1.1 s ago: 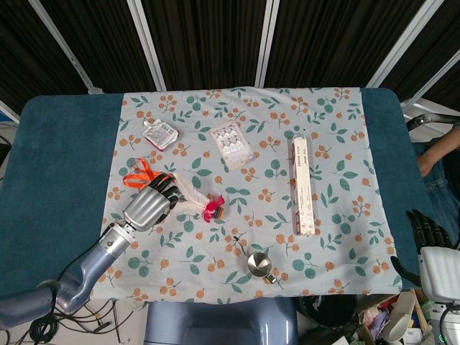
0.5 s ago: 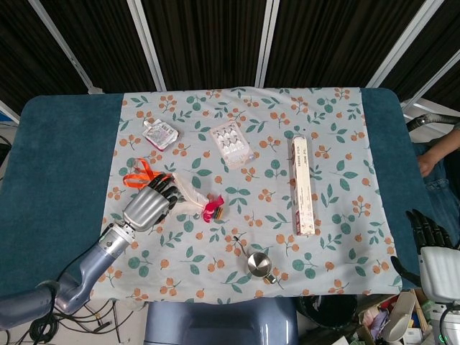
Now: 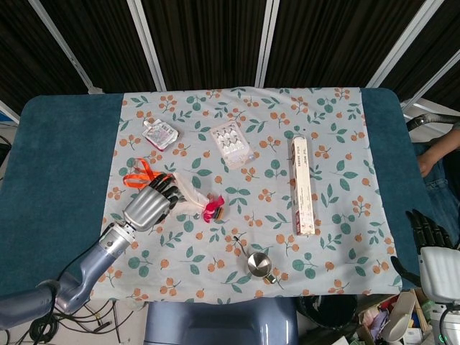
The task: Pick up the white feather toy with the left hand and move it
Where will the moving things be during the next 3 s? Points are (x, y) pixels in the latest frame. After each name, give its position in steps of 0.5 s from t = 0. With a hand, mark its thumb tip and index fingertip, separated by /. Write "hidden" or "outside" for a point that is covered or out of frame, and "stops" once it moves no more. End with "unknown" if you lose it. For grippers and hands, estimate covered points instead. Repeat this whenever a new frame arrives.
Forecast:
white feather shuttlecock: (198, 201) (203, 199) (213, 199) (223, 203) (230, 208) stops
left robot hand: (171, 203)/(168, 176) (180, 199)/(175, 170) (196, 196)/(198, 170) (218, 203)/(227, 180) (229, 213)/(234, 185) (213, 213)/(219, 164) (142, 201)/(130, 150)

